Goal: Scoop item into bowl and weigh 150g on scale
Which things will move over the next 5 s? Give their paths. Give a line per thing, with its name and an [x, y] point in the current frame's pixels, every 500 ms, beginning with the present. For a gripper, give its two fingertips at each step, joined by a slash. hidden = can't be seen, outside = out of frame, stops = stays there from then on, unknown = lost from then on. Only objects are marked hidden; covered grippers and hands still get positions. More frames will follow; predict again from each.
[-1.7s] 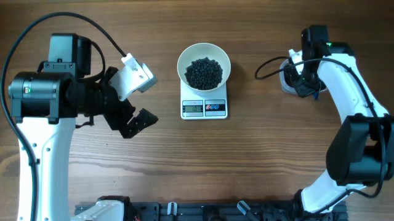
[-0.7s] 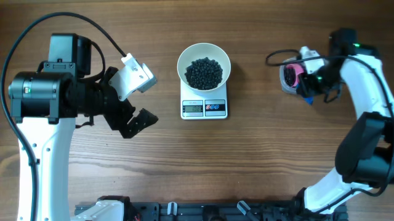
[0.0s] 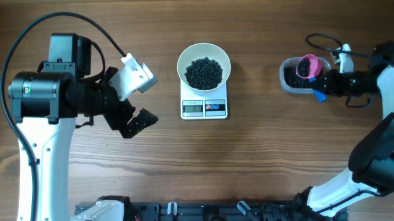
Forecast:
pink scoop with blue handle: [311, 72] [286, 67] [258, 61] [219, 51] [217, 56] hidden hidden hidden hidden hidden hidden
robot's right gripper: [311, 85]/[312, 85] [306, 82]/[306, 82] [258, 73]/[259, 73] [221, 64]/[222, 64] [217, 68]/[218, 68] [217, 79]/[217, 78] [224, 73]/[225, 73] [224, 72]/[224, 72] [221, 74]/[222, 73] [222, 73]/[222, 73] [220, 69]/[221, 69]

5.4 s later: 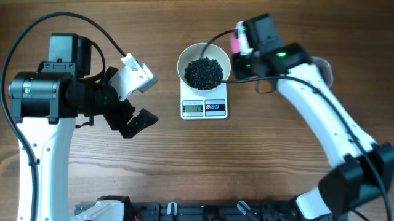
pink scoop with blue handle: [239, 51] [294, 56] [302, 68] [316, 72] [308, 76] [300, 79] [298, 80] [302, 79] [304, 76] [303, 71] [273, 66]
robot's right gripper: [244, 63]/[245, 63] [294, 68]/[295, 68] [301, 90]/[302, 90] [324, 85]/[325, 85] [312, 88]/[313, 88] [303, 93]/[303, 93] [298, 93]/[298, 93] [302, 90]/[302, 90] [308, 93]/[308, 93] [303, 87]/[304, 87] [276, 80]/[276, 80]

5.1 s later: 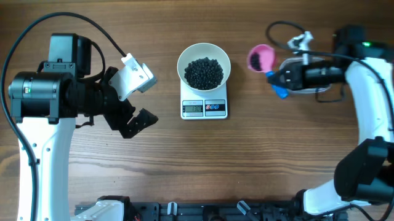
pink scoop with blue handle: [265, 65] [240, 66] [219, 66] [218, 64] [223, 61] [223, 58] [223, 58] [220, 59] [215, 60] [223, 55] [266, 59]
robot's right gripper: [267, 80]/[267, 80] [239, 79]/[239, 79] [225, 81]/[225, 81] [226, 77]/[227, 77] [230, 75]/[230, 74] [232, 71]/[232, 70] [233, 71]/[234, 70] [230, 70]/[230, 69] [229, 67]/[229, 67] [229, 68]/[229, 68] [277, 72]/[278, 72]

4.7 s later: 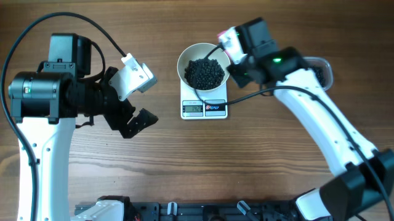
pink scoop with blue handle: [230, 52] [290, 64] [301, 67] [306, 70] [310, 74] [313, 79] [311, 80] [299, 78] [295, 76] [298, 75] [307, 78]
robot's right gripper: [242, 65]/[243, 65] [297, 80]/[298, 80] [300, 83]/[301, 83] [306, 86]/[307, 86] [307, 88]/[308, 88] [319, 89]/[320, 89] [316, 91]/[316, 91] [298, 91]/[299, 90] [292, 92]/[293, 92] [297, 88]/[297, 88] [306, 92]/[306, 92]

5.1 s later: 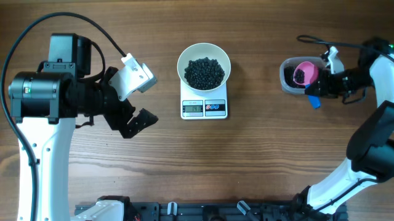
pink scoop with blue handle: [308, 79] [308, 78] [307, 74] [295, 72] [264, 71] [240, 71] [227, 70] [225, 71] [228, 71] [220, 72] [217, 68]
robot's right gripper: [306, 92]/[307, 92] [306, 90]/[306, 91] [305, 88]/[306, 88] [303, 85]/[303, 85] [267, 86]/[267, 86] [233, 84]/[234, 84] [232, 85]/[232, 84] [230, 85]/[231, 85] [233, 85]/[233, 84] [225, 84]/[226, 83] [225, 78]/[225, 78]

